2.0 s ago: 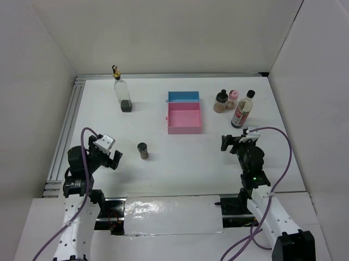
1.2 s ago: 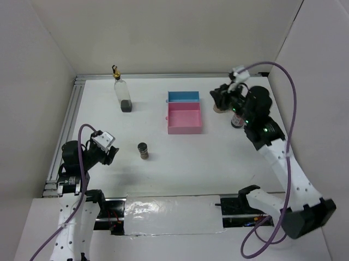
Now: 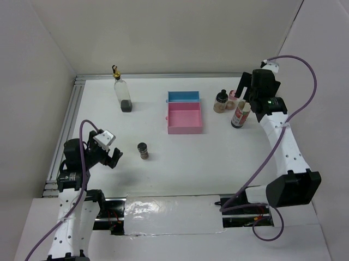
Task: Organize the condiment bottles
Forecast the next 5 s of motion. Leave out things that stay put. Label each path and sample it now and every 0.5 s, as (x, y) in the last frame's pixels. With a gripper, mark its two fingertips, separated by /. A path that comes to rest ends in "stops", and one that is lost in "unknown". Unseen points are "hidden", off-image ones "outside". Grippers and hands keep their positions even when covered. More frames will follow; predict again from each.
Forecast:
red-label sauce bottle: (243, 111) (243, 111) (245, 112) (239, 109) (210, 92) (193, 86) (190, 85) (191, 87) stops
robot's left gripper: (108, 141)/(122, 152) (108, 142)/(122, 153) (108, 142)/(122, 153) (108, 142)/(123, 153) (107, 141)/(122, 152) (106, 131)/(121, 142) (107, 131)/(122, 141) (108, 124)/(122, 133) (110, 94)/(125, 101) (108, 73)/(125, 78) (114, 75)/(121, 77)
robot's right gripper: (242, 91)/(262, 97) (241, 97)/(256, 101) (249, 95)/(255, 97) (252, 96)/(260, 97) (216, 70)/(223, 67) (188, 69)/(194, 67) (188, 66)/(194, 64) (187, 74)/(193, 72) (180, 76)/(196, 70) (180, 76)/(197, 71) (183, 73)/(200, 68)

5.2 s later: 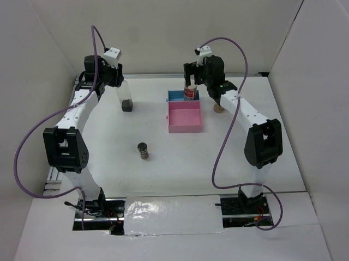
glass bottle with gold spout: (123, 92) (141, 79) (164, 75) (176, 79) (178, 80) (177, 80) (178, 80) (176, 80) (175, 81) (174, 84) (174, 86)
robot's left gripper: (116, 75)/(124, 78) (132, 60)/(139, 64) (167, 52)/(173, 57) (173, 57)/(180, 61) (177, 56)/(184, 59) (175, 62)/(182, 64) (172, 65)/(180, 66) (171, 67)/(179, 69) (171, 65)/(179, 68) (170, 68)/(178, 70) (169, 74)/(176, 76)
robot's right gripper: (185, 76)/(202, 70) (203, 69)/(221, 68) (217, 68)/(236, 70) (221, 71)/(240, 73) (220, 72)/(239, 74) (220, 74)/(239, 75) (220, 76)/(238, 77) stops

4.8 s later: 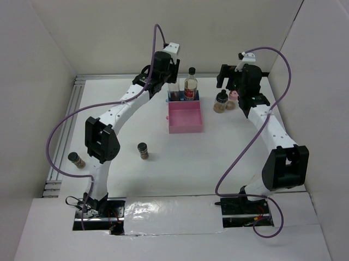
small black-capped spice jar: (143, 151) (143, 151) (143, 151) (143, 151) (143, 151) (143, 151) (142, 151) (147, 139) (170, 104) (188, 106) (190, 107)
robot's left gripper: (169, 72)/(177, 74) (168, 74)/(179, 76) (166, 74)/(182, 79) (154, 80)/(171, 88) (112, 111)/(125, 122) (80, 132)/(99, 136) (80, 134)/(99, 136) (79, 133)/(98, 136) (81, 118)/(99, 122) (87, 110)/(104, 115) (89, 107)/(106, 112)
robot's right gripper: (218, 77)/(236, 77) (217, 82)/(235, 82) (219, 82)/(236, 83) (227, 79)/(245, 81) (178, 109)/(186, 100) (136, 159)/(144, 142) (134, 152)/(146, 139) (136, 150)/(142, 143) (175, 94)/(184, 93) (187, 101)/(196, 100) (188, 105)/(196, 105)

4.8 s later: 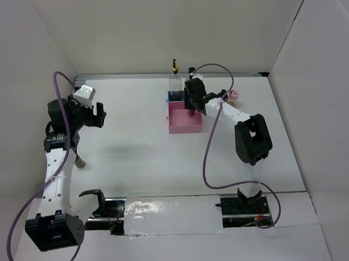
small black-capped spice jar: (77, 160) (77, 160) (77, 160) (77, 160) (77, 160) (77, 160) (88, 139) (135, 100) (169, 100) (176, 104) (175, 108)
robot's left gripper: (89, 107)/(105, 112) (89, 107)/(106, 112) (82, 106)/(102, 112) (56, 143)/(77, 142) (62, 162)/(81, 156) (68, 161)/(83, 157) (73, 157)/(82, 155) (130, 97)/(137, 102) (168, 99)/(173, 106) (171, 104)/(176, 110) (171, 107)/(176, 113)
robot's right gripper: (188, 105)/(196, 105) (187, 104)/(195, 104) (183, 105)/(199, 104) (178, 106)/(196, 104) (168, 117)/(185, 112) (171, 119)/(188, 114) (174, 117)/(191, 113) (194, 97)/(214, 95) (212, 104)/(231, 105) stops

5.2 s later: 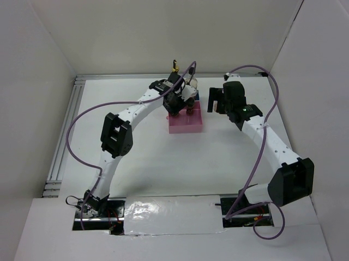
wide jar with black knob lid: (220, 102) (220, 102) (220, 102) (220, 102) (220, 102) (220, 102) (219, 101) (216, 100) (218, 99) (207, 98) (188, 110)
robot's left gripper: (171, 109)/(176, 115) (172, 108)/(177, 116) (172, 105)/(179, 116) (171, 101)/(180, 114) (171, 87)/(182, 101) (140, 91)/(153, 101) (118, 95)/(133, 103) (117, 95)/(132, 102) (117, 95)/(132, 103) (117, 95)/(132, 102) (113, 94)/(128, 102)
robot's right gripper: (210, 105)/(229, 106) (210, 106)/(229, 107) (209, 107)/(228, 107) (210, 106)/(229, 107) (214, 100)/(231, 103) (213, 94)/(231, 96) (210, 95)/(226, 97) (212, 95)/(223, 97) (215, 93)/(227, 94) (196, 94)/(210, 94) (179, 108)/(192, 107)

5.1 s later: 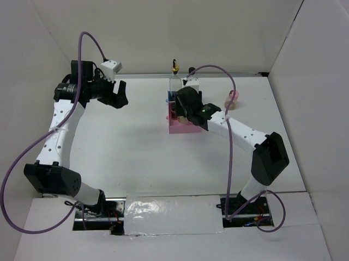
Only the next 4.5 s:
wide jar with black knob lid: (184, 112) (190, 113) (192, 115) stops
pink-capped shaker: (232, 100) (232, 100) (232, 100) (232, 100) (232, 100) (232, 100) (232, 100) (232, 99) hidden (174, 113)
robot's left gripper: (113, 95)/(128, 102) (113, 96)/(127, 103) (112, 99)/(127, 105) (112, 99)/(127, 105) (111, 99)/(126, 105) (110, 103)/(125, 109) (106, 139)/(120, 142) (106, 136)/(120, 140) (105, 129)/(120, 133) (106, 128)/(120, 132)
robot's right gripper: (180, 108)/(193, 107) (185, 109)/(198, 109) (187, 112)/(200, 112) (184, 112)/(202, 112) (216, 88)/(216, 88) (224, 85)/(241, 88) (226, 92)/(238, 94) (229, 93)/(237, 95) (216, 80)/(227, 81) (175, 101)/(185, 98)

